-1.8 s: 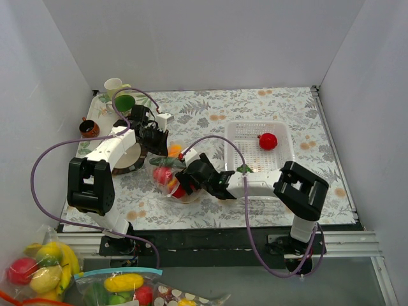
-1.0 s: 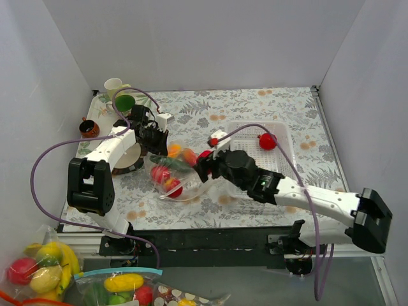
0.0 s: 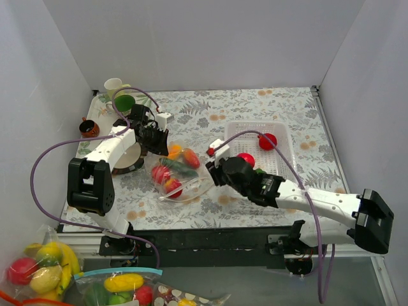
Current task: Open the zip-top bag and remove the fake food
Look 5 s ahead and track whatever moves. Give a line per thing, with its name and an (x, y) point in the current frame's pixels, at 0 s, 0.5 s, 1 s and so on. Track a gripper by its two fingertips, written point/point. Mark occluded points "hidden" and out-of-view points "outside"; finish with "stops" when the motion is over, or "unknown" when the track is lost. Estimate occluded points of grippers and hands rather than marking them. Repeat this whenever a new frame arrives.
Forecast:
clear zip-top bag: (180, 172) (179, 172) (175, 171) (172, 169) (174, 168) (181, 165) (183, 164) (182, 163) (178, 163) (173, 162) (171, 163)
green toy cucumber: (179, 168) (178, 167) (176, 165) (174, 168) (185, 174) (217, 171) (251, 158) (262, 155) stops
red-yellow toy apple: (173, 187) (173, 187) (175, 186) (173, 184) (179, 179) (183, 169) (185, 167) (184, 168) (184, 167) (181, 166) (179, 169)
robot's right gripper: (209, 169)/(216, 163) (196, 190)/(197, 189) (184, 180)/(195, 169) (178, 174)/(185, 165) (190, 186)/(195, 179) (217, 189)/(224, 183) (259, 166)/(269, 166) (221, 151)/(242, 144) (202, 180)/(202, 179) (183, 181)/(197, 169) (170, 168)/(185, 156)

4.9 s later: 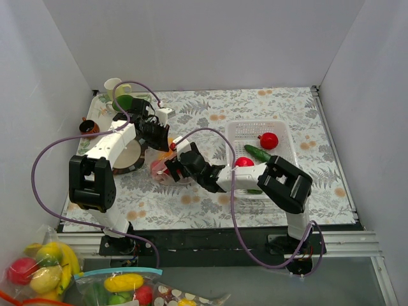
clear zip-top bag: (171, 163) (170, 164) (173, 165) (179, 168) (178, 168) (176, 167) (172, 165) (171, 167) (173, 167) (183, 161) (190, 161)
red-yellow toy apple: (179, 169) (175, 170) (201, 164) (246, 152) (244, 142) (242, 146) stops
orange-red toy mango: (185, 153) hidden (185, 155) (189, 161) (192, 161) (190, 159) hidden (184, 159) (190, 160) (224, 163) (262, 164)
red toy apple: (159, 169) (156, 170) (157, 171) (161, 174) (164, 175) (166, 175) (164, 176) (164, 178) (164, 177) (172, 167) (196, 174)
yellow-orange toy fruit: (168, 150) (166, 150) (169, 150) (171, 155) (173, 156) (172, 156) (170, 154) (168, 157) (166, 158) (174, 150) (189, 158)
robot's left gripper: (169, 150)/(169, 150) (171, 157)/(172, 157) (169, 155)/(169, 155) (171, 154)/(171, 155) (171, 154)/(172, 155) (171, 155)/(171, 155) (171, 156)/(171, 156) (171, 160)/(172, 161) (170, 160)/(171, 160) (171, 143)/(172, 144) (182, 144)/(183, 144)
robot's right gripper: (171, 168)/(187, 156) (169, 173)/(181, 163) (193, 165)/(209, 154) (240, 155)/(261, 151) (197, 180)/(210, 169) (189, 187)/(203, 174) (180, 167)/(196, 156) (181, 169)/(196, 159) (189, 165)/(197, 159) (226, 174)/(236, 169) (254, 176)/(277, 174)

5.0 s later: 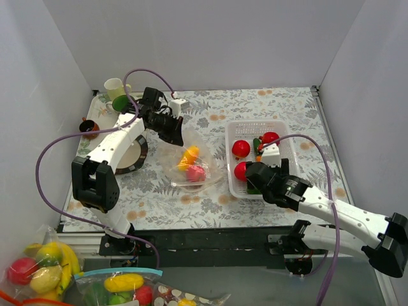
clear zip-top bag: (190, 161) (185, 165) (184, 169) (185, 170) (186, 170) (186, 171) (186, 171) (186, 171) (183, 171) (181, 171) (179, 172)
white plastic basket: (263, 159) (263, 159) (266, 157) (269, 155) stops
red toy tomato: (244, 171) (245, 171) (248, 171) (253, 171) (254, 170) (254, 170) (254, 170) (254, 170) (255, 170) hidden (255, 170)
green toy cucumber: (261, 156) (261, 151) (262, 149) (263, 146) stops
orange-red toy mango: (263, 164) (264, 165) (267, 163) (270, 161) stops
red toy apple: (196, 174) (216, 200) hidden (259, 221) (260, 234) (258, 248) (248, 263) (238, 283) (244, 302) hidden hidden
yellow-orange toy fruit: (189, 158) (198, 173) (197, 178) (196, 178) (197, 178) (198, 179) (198, 179) (198, 179) (197, 180) (192, 178) hidden
green toy bell pepper: (257, 184) (258, 184) (262, 183) (268, 180) (270, 180) (270, 180) (270, 180) (270, 180) hidden (270, 180) hidden
robot's left gripper: (182, 144)/(183, 144) (178, 149)/(179, 149) (175, 156)/(176, 156) (175, 156)/(176, 156) (175, 156)/(176, 156) (176, 157)/(176, 157) (176, 157)/(176, 158) (176, 157)/(177, 158) (176, 158)/(177, 158) (176, 159)/(177, 159) (175, 163)/(176, 163)
robot's right gripper: (254, 176)/(277, 174) (211, 189)/(231, 176) (213, 206)/(230, 191) (232, 214)/(250, 201) (234, 211)/(254, 200) (255, 233)/(279, 228) (243, 243)/(265, 235) (227, 239)/(246, 224) (199, 184)/(216, 177) (182, 177)/(200, 169) (193, 182)/(204, 177)

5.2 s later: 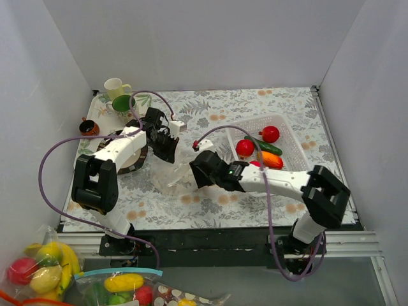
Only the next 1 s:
clear zip-top bag: (178, 173) (182, 171) (188, 171)
yellow-orange toy fruit: hidden (229, 161) (258, 157)
robot's left gripper: (173, 162)/(174, 162) (173, 160)/(174, 160) (169, 151)/(182, 158)
robot's right gripper: (197, 178)/(210, 172) (237, 158)/(252, 156) (245, 150)/(267, 147)

